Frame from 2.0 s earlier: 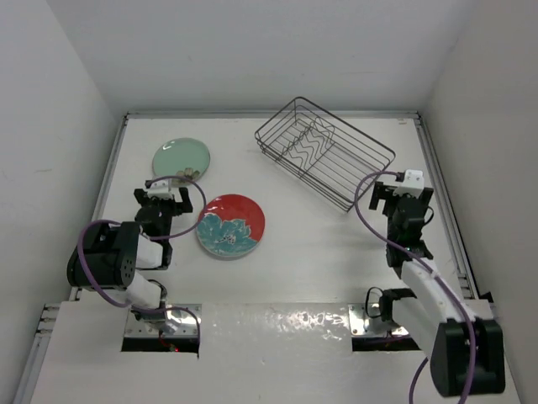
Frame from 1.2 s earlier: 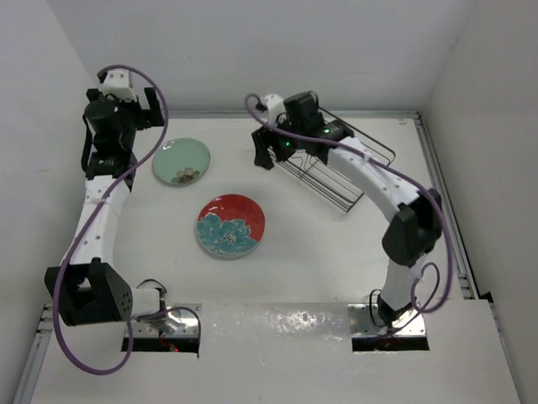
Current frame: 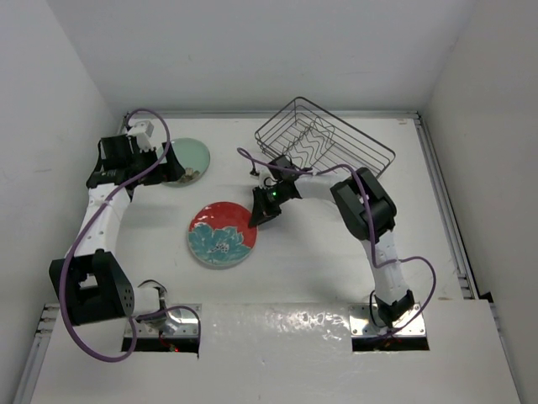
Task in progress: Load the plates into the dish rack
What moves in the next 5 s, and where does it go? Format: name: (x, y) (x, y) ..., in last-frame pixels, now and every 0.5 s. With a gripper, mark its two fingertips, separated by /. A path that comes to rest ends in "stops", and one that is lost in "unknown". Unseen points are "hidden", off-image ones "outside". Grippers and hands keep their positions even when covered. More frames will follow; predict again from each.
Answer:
red plate with teal flower: (223, 235) (223, 207) (257, 138) (330, 97) (325, 111) (315, 118) (310, 125) stops
pale green plate with flower: (181, 162) (181, 162) (181, 162) (181, 162) (181, 162) (181, 162) (181, 162) (181, 162) (187, 164) (199, 168) (216, 178)
robot's left gripper: (157, 174)/(183, 170) (155, 171)/(181, 168) (152, 170)/(178, 167) (153, 173)/(179, 170) (152, 171)/(178, 169) (154, 163)/(179, 160) (157, 160)/(178, 156) (150, 169)/(171, 162) (157, 171)/(169, 165) (177, 170)/(177, 170) (191, 154)/(191, 154)
robot's right gripper: (252, 226)/(252, 226) (245, 186)/(245, 186) (278, 125)/(278, 125) (351, 75)/(351, 75) (341, 86)/(341, 86) (325, 94)/(325, 94) (320, 107)/(320, 107) (314, 112)/(330, 101) (313, 99)/(337, 87) (297, 111)/(320, 97) (246, 152)/(258, 137)

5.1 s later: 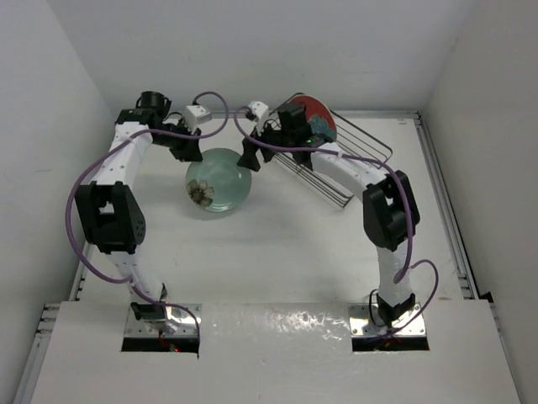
pale green plate with flower: (219, 180) (220, 183) (219, 174) (255, 131) (310, 108) (308, 116) (306, 124) (305, 132) stops
robot's left gripper: (200, 158)/(200, 158) (207, 159)/(207, 159) (206, 142)/(214, 154) (184, 113)/(208, 123) (175, 119)/(202, 124) (175, 119)/(201, 125) (175, 120)/(202, 125) (175, 120)/(202, 126) (170, 119)/(197, 124) (149, 136)/(178, 137) (148, 152)/(177, 152)
robot's right gripper: (240, 161)/(251, 146) (236, 166)/(241, 157) (238, 158)/(238, 158) (275, 116)/(275, 116) (327, 93)/(327, 93) (322, 108)/(322, 108) (318, 117)/(318, 117) (311, 122)/(318, 115) (311, 102)/(336, 84) (396, 164)/(424, 176) (405, 190)/(433, 205)

